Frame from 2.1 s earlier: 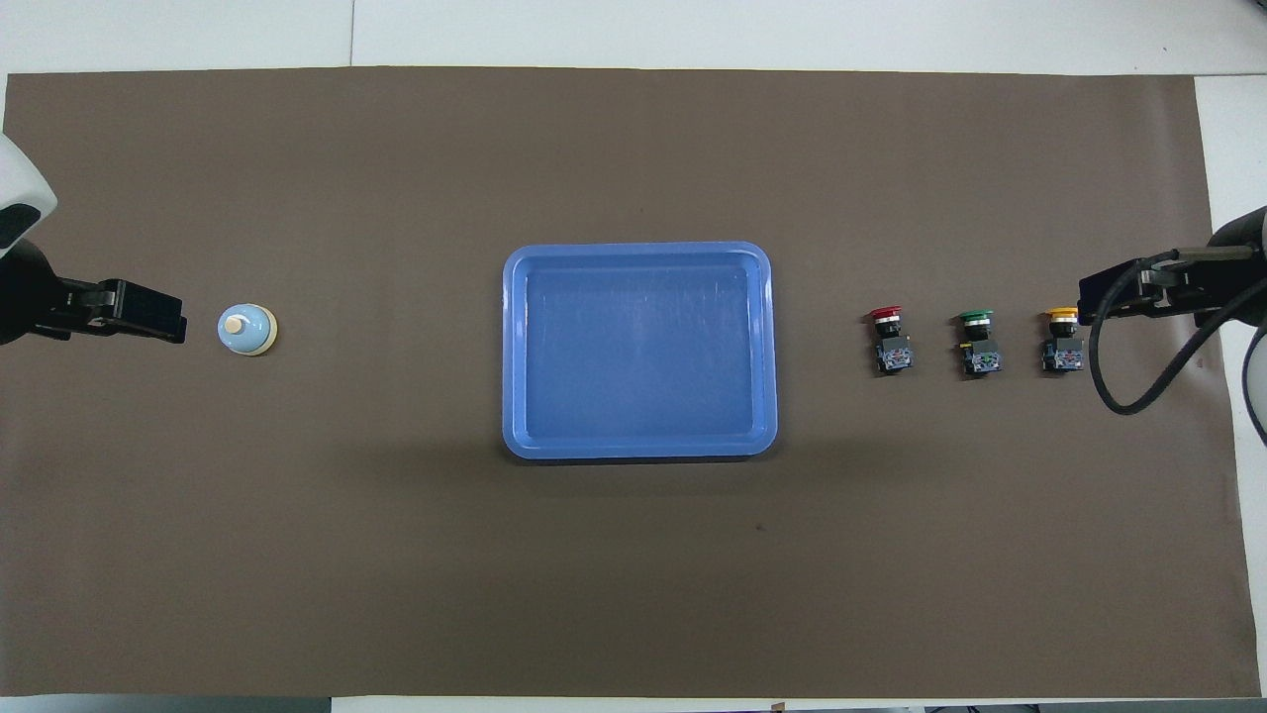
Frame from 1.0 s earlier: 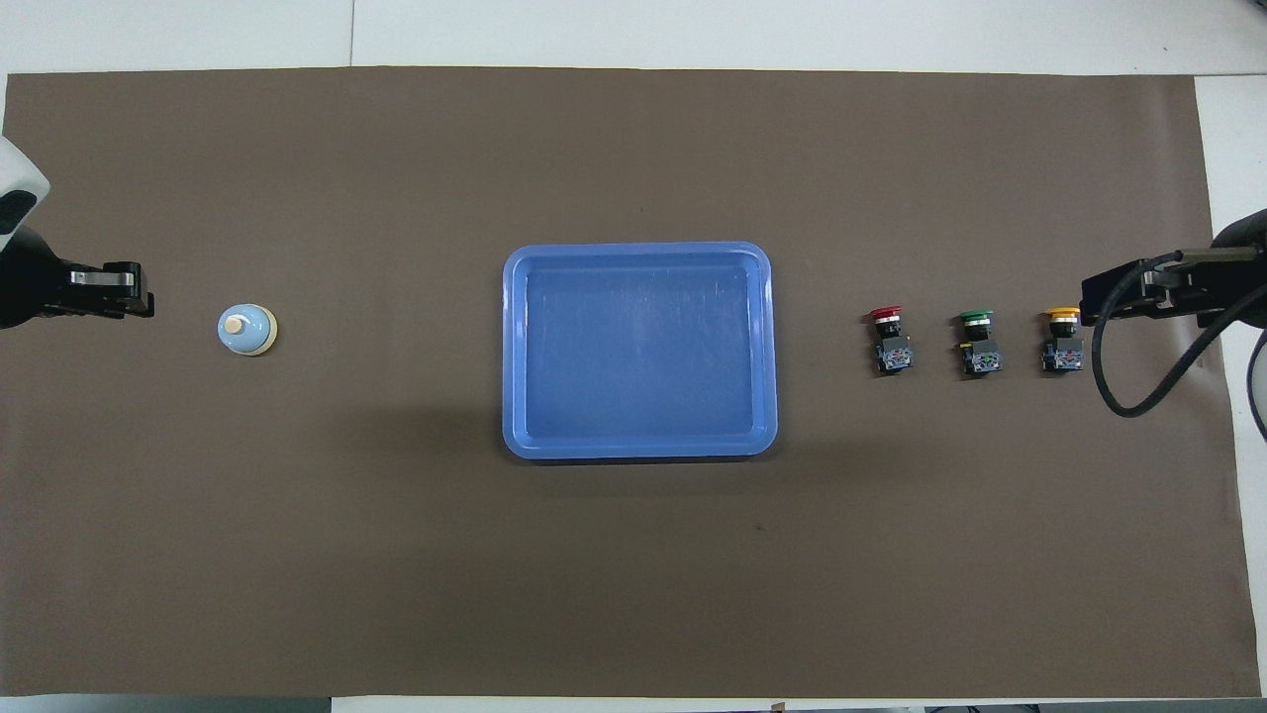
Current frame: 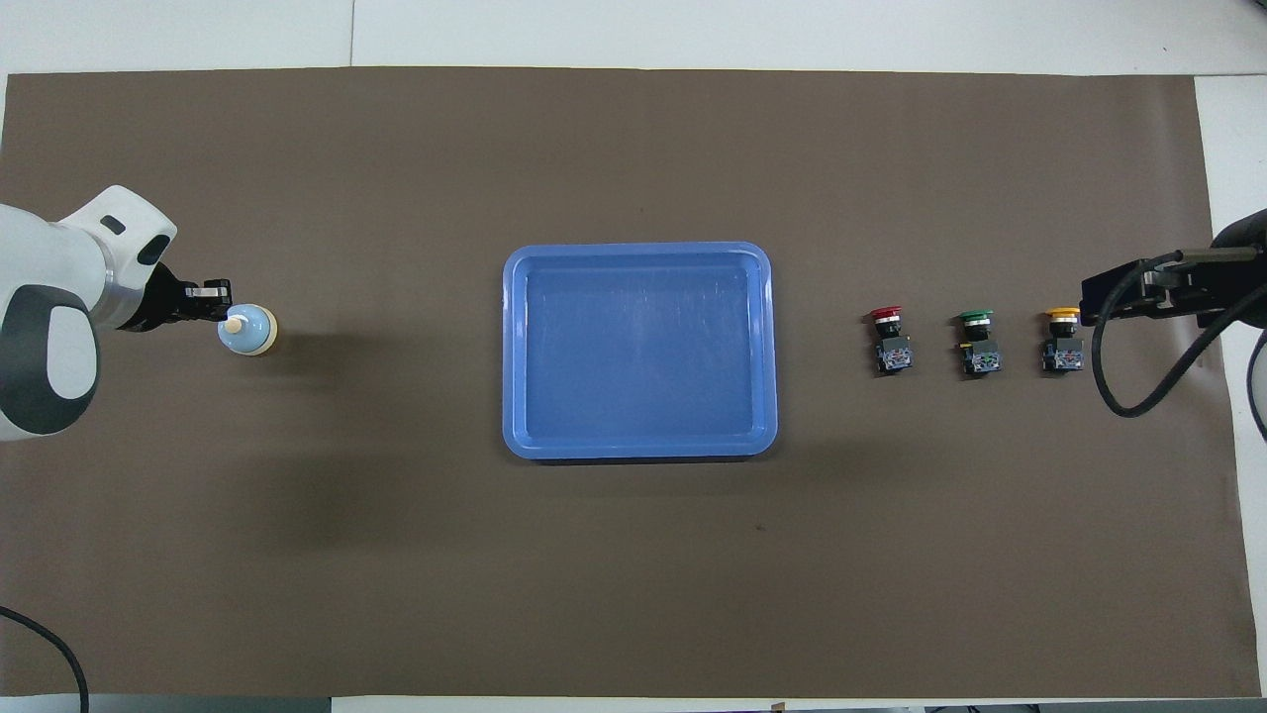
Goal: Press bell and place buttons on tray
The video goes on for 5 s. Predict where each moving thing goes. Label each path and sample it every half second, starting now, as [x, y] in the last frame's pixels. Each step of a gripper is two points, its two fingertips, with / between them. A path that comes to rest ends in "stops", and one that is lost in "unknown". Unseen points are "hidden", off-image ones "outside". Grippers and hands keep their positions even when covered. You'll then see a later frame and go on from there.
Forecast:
robot's left gripper: [213, 308]/[213, 308] [213, 313]/[212, 313] [227, 322]/[226, 323] [204, 321]/[203, 321] [151, 294]/[82, 305] [113, 346]/[11, 361] [131, 367]/[27, 379] [138, 346]/[33, 355] [140, 345]/[35, 354] [130, 344]/[22, 352] [125, 344]/[16, 353]
robot's right gripper: [1200, 314]/[1090, 312] [1200, 314]/[1090, 312] [1200, 314]/[1090, 312] [1203, 314]/[1092, 312] [1226, 294]/[1120, 290] [1191, 295]/[1102, 290] [1144, 309]/[1065, 308] [1130, 336]/[1056, 338] [1118, 343]/[1047, 344] [1101, 343]/[1032, 344] [1073, 346]/[1039, 346]

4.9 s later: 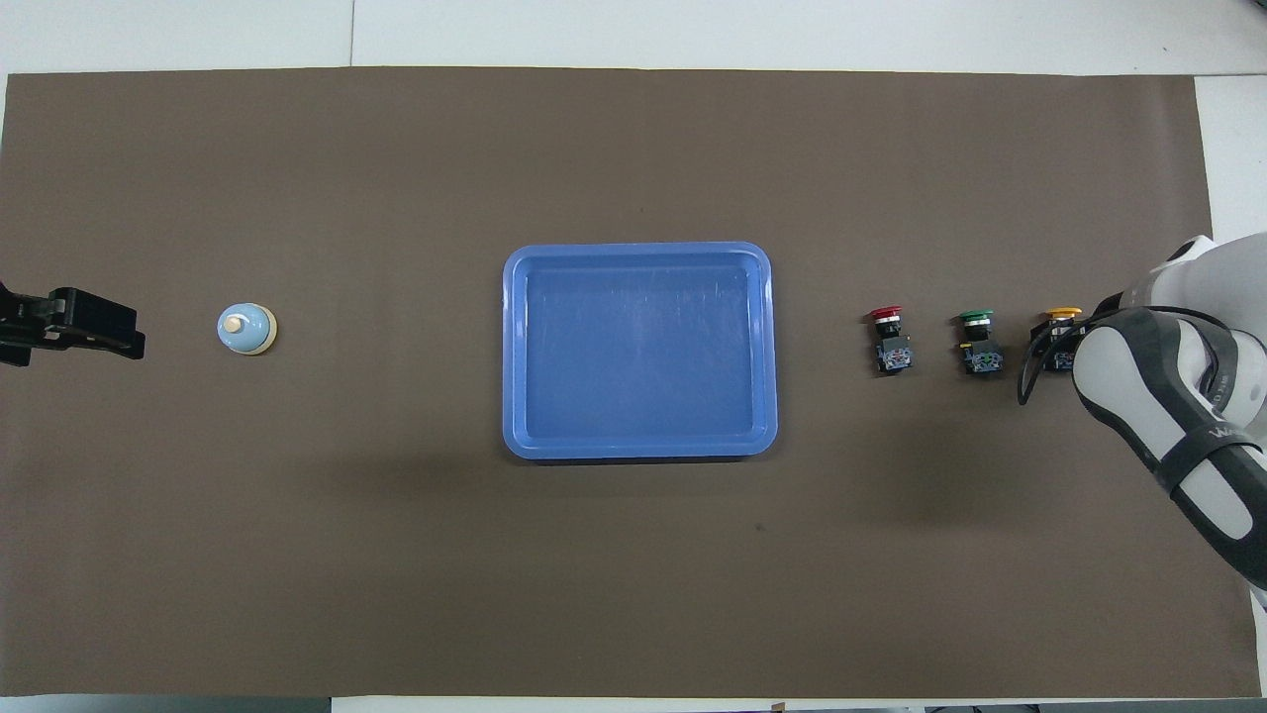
yellow push button: [1063, 341] [1030, 313] [970, 277] hidden hidden hidden hidden [725, 351] stops
robot's right gripper: [1081, 346]/[1035, 346] [1063, 321]/[1031, 322] [893, 301]/[857, 298] [754, 330]/[721, 324] [736, 352]/[704, 349] [738, 354]/[707, 355] [741, 359]/[707, 358] [827, 319]/[752, 316] [1047, 283]/[972, 281] [1036, 316]/[964, 322] [1024, 335]/[954, 343]

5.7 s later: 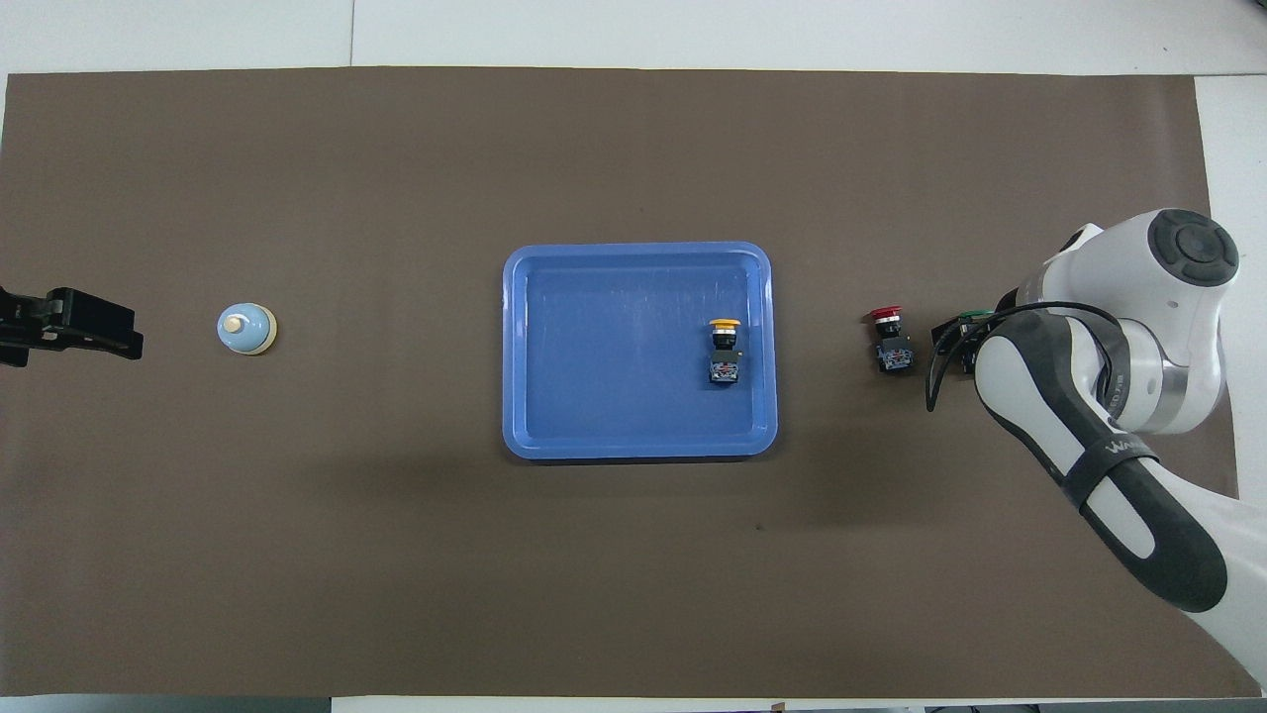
green push button: [978, 343] [973, 343] [915, 307] [849, 265] hidden hidden hidden [653, 349] stops
robot's right gripper: [1008, 340]/[941, 346] [995, 345]/[945, 349] [984, 317]/[954, 322] [842, 278]/[808, 281] [681, 330]/[648, 329] [672, 344]/[641, 343] [678, 356]/[625, 355] [823, 282]/[746, 287] [939, 298]/[866, 303] [937, 325]/[866, 330] [928, 339]/[859, 342]

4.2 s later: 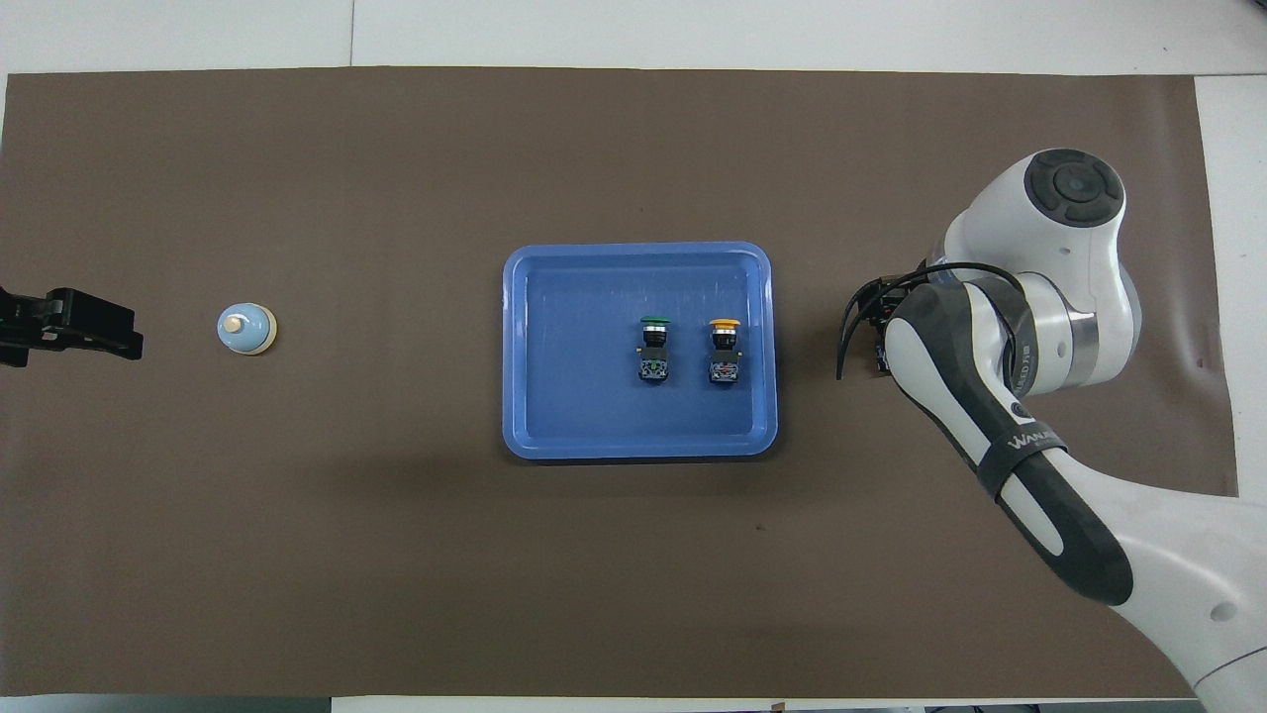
red push button: [891, 341] [891, 341] [889, 340] [873, 324] [820, 291] hidden hidden hidden hidden hidden [590, 353]
robot's right gripper: [945, 312]/[874, 317] [933, 329]/[863, 333] [926, 343]/[858, 347] [894, 349]/[863, 350] [808, 304]/[775, 304] [628, 333]/[596, 329] [586, 369]/[555, 367] [601, 367]/[572, 365] [622, 359]/[565, 357] [787, 247]/[703, 251] [1047, 239]/[947, 249]

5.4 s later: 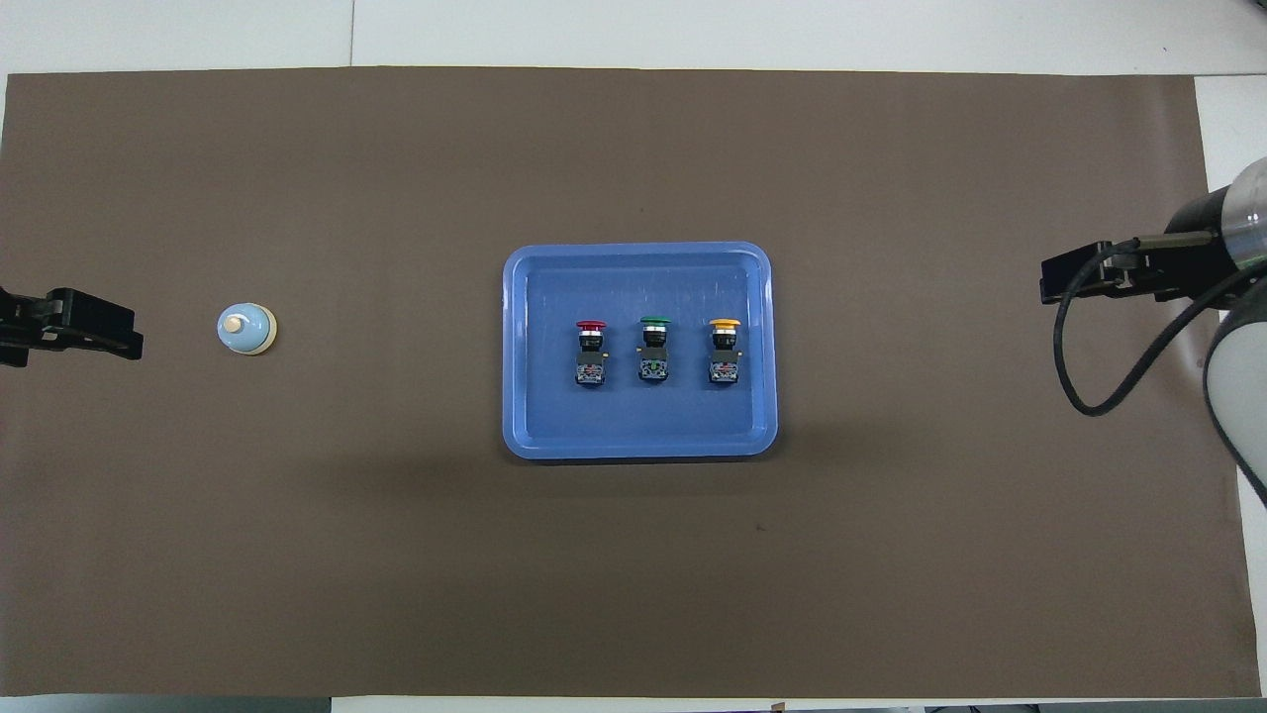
robot's left gripper: [124, 345]/[15, 354] [124, 345]/[15, 354] [124, 345]/[15, 354] [124, 345]/[15, 354] [124, 345]/[15, 354] [124, 345]/[15, 354] [126, 345]/[17, 355] [146, 339]/[122, 341] [218, 313]/[217, 313] stops
robot's right gripper: [1157, 287]/[1050, 290] [1236, 301]/[1128, 293] [1236, 311]/[1129, 302] stops

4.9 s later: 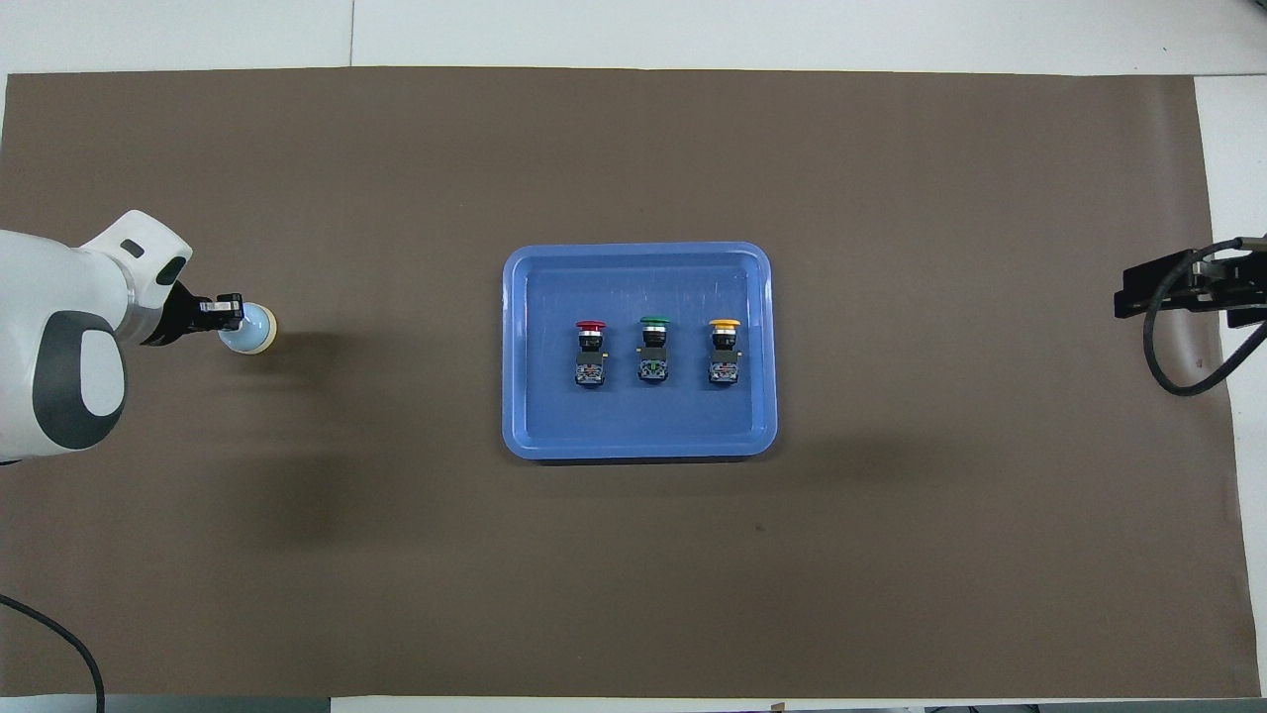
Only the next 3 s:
robot's left gripper: [225, 317]/[224, 317] [216, 309]/[194, 312] [173, 328]/[78, 339] [135, 361]/[28, 370] [126, 335]/[14, 343] [130, 331]/[19, 338] [148, 336]/[39, 341]

